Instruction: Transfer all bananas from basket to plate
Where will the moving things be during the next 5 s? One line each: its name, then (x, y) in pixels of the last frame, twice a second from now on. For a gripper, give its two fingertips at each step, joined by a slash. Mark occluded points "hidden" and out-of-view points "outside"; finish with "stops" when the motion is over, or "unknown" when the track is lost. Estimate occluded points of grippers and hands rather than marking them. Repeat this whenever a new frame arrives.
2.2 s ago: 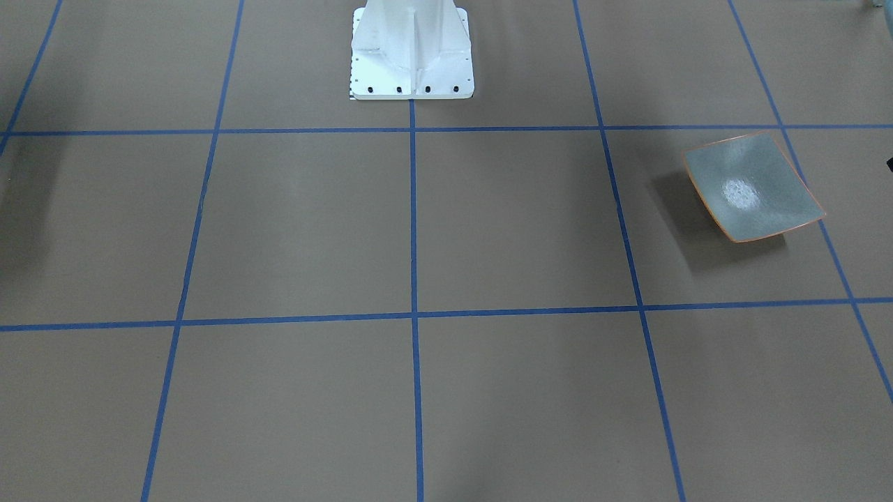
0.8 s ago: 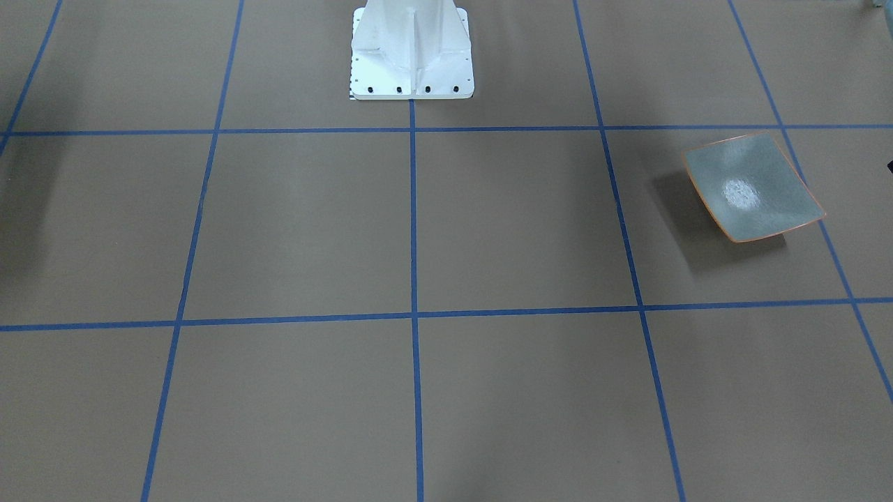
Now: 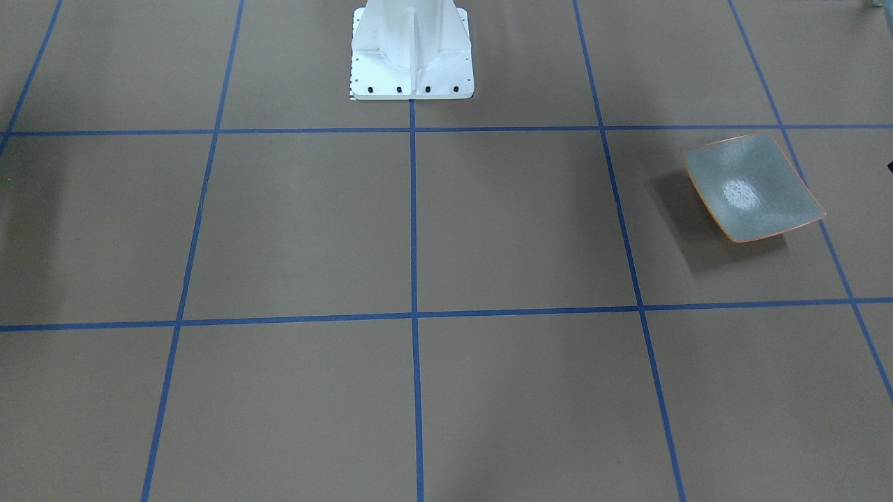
curved yellow banana: hidden hidden (49, 251) (132, 254) (264, 243) (348, 215) (391, 188) (433, 161) (462, 142) (468, 139) (472, 136)
robot's left gripper: outside/(892, 172) outside/(873, 184) (845, 220)/(792, 217) (737, 229)/(687, 226) (669, 217)/(620, 210) (602, 192)/(555, 178) (554, 171)/(510, 143) (525, 155)/(486, 117) (512, 151)/(476, 109) (502, 144)/(468, 100) (496, 140)/(465, 99)
robot's right gripper: outside outside outside (122, 296)/(93, 296) (270, 275)/(245, 280) (359, 234)/(336, 247) (430, 191)/(410, 208) (456, 169)/(438, 189) (471, 152)/(454, 173) (476, 144)/(460, 167) (479, 137)/(463, 160)

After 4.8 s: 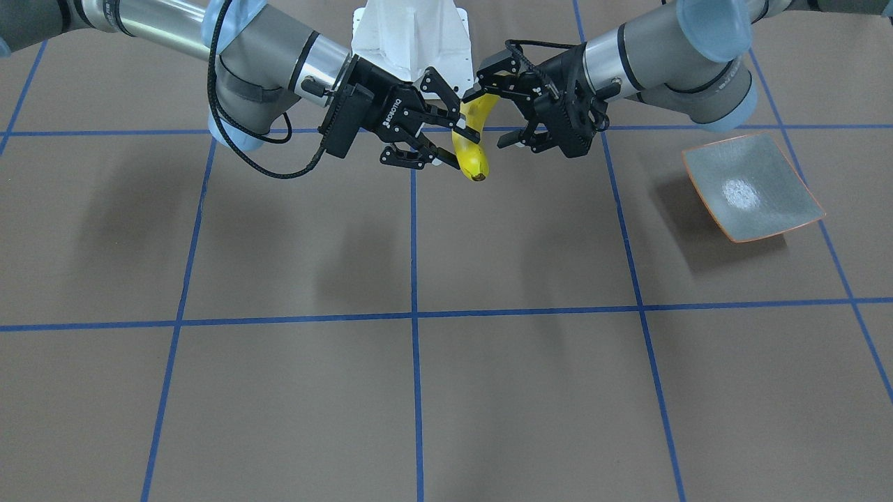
curved yellow banana: (472, 137) (473, 134) (475, 132) (482, 133) (493, 136) (619, 161) (710, 171) (743, 178) (758, 185) (773, 192) (773, 193)
robot's left gripper: (499, 142)/(467, 99) (493, 138)/(464, 98) (486, 133)/(463, 103) (480, 126)/(465, 108) (492, 128)/(476, 114) (608, 157)/(595, 152) (710, 164)/(698, 163) (746, 178)/(731, 180) (764, 178)/(749, 182) stops
robot's right gripper: (478, 140)/(462, 163) (479, 134)/(464, 158) (480, 132)/(465, 156) (480, 130)/(463, 158) (434, 120)/(406, 172) (353, 180)/(322, 217) (300, 216)/(267, 243) (283, 242)/(247, 263) (284, 245)/(249, 266) stops

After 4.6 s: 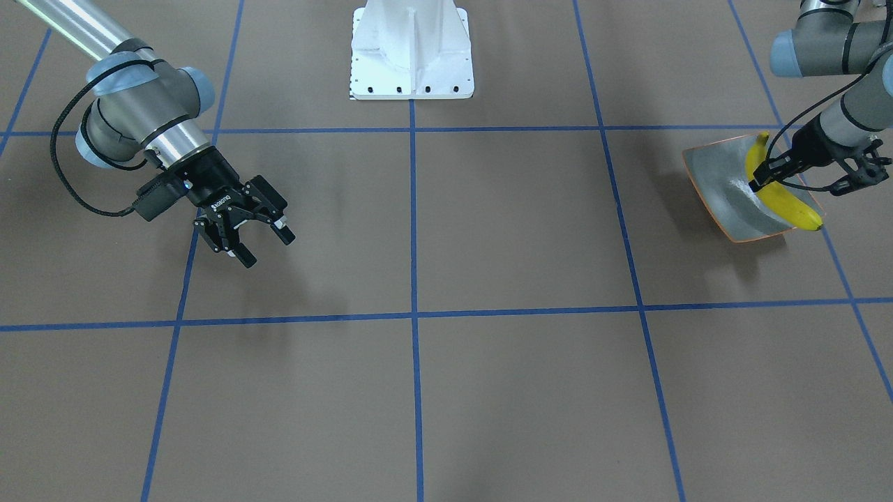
curved yellow banana: (777, 194) (771, 193) (764, 192) (760, 193) stops
robot's left gripper: (767, 183)/(752, 188) (764, 184)/(749, 189) (758, 183)/(742, 187) (762, 180)/(736, 187) (765, 178)/(731, 185) (769, 170)/(731, 174) (785, 169)/(748, 170) (783, 175)/(746, 175) (783, 181)/(746, 182) stops
robot's right gripper: (289, 244)/(254, 266) (290, 244)/(255, 265) (290, 244)/(255, 265) (291, 243)/(256, 265) (288, 245)/(253, 267) (232, 271)/(194, 290) (62, 292)/(14, 303) outside outside outside outside

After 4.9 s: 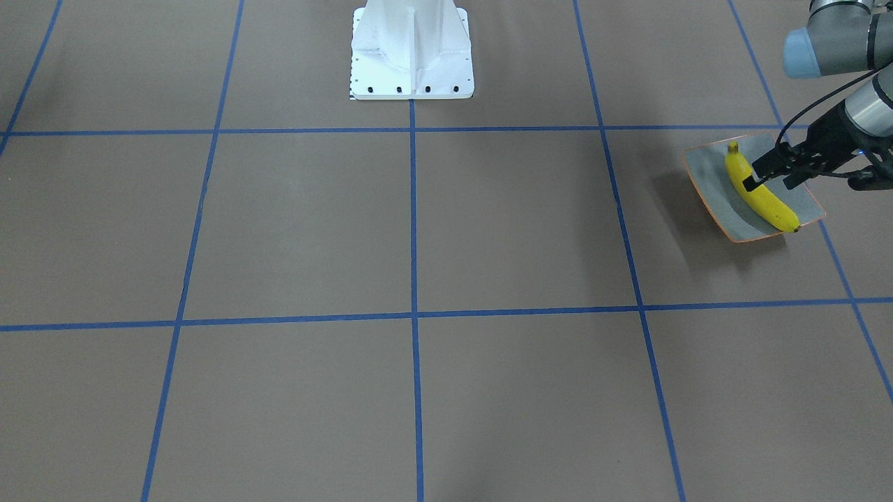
robot's left gripper: (783, 186)/(746, 187) (784, 192)/(746, 193) (784, 194)/(745, 196) (784, 194)/(745, 196) (784, 194)/(745, 195) (784, 193)/(745, 194) (783, 193)/(745, 194) (781, 193)/(743, 194) (772, 214)/(733, 214) (763, 237)/(724, 237) (753, 253)/(713, 254)
robot's right gripper: outside outside outside outside outside outside outside outside outside outside (5, 344)/outside

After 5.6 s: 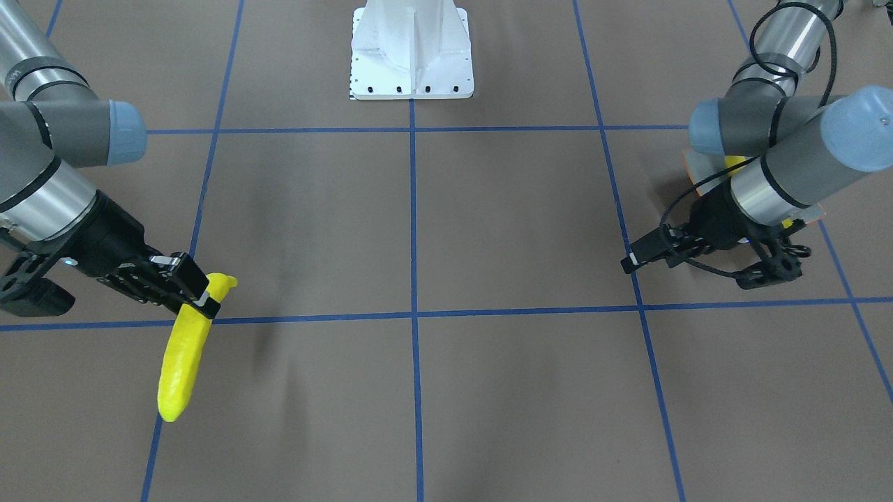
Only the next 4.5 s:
straighter bright yellow banana: (187, 344) (259, 302) (331, 260) (390, 224) (413, 207) (425, 200) (431, 199) (438, 199) (484, 201) (573, 205)
robot's left gripper: (671, 264)/(631, 268) (589, 248)/(549, 250) (533, 231)/(495, 235) (482, 206)/(442, 208) (459, 197)/(418, 198) (444, 191)/(403, 192) (429, 191)/(400, 191) (417, 191)/(399, 191) (469, 197)/(455, 198) (590, 206)/(579, 208)
robot's right gripper: (206, 315)/(184, 316) (286, 267)/(269, 272) (353, 218)/(340, 229) (402, 182)/(390, 197) (424, 162)/(411, 179) (430, 153)/(418, 172) (432, 154)/(420, 173) (424, 139)/(404, 175) (366, 147)/(346, 188) (298, 210)/(274, 240)

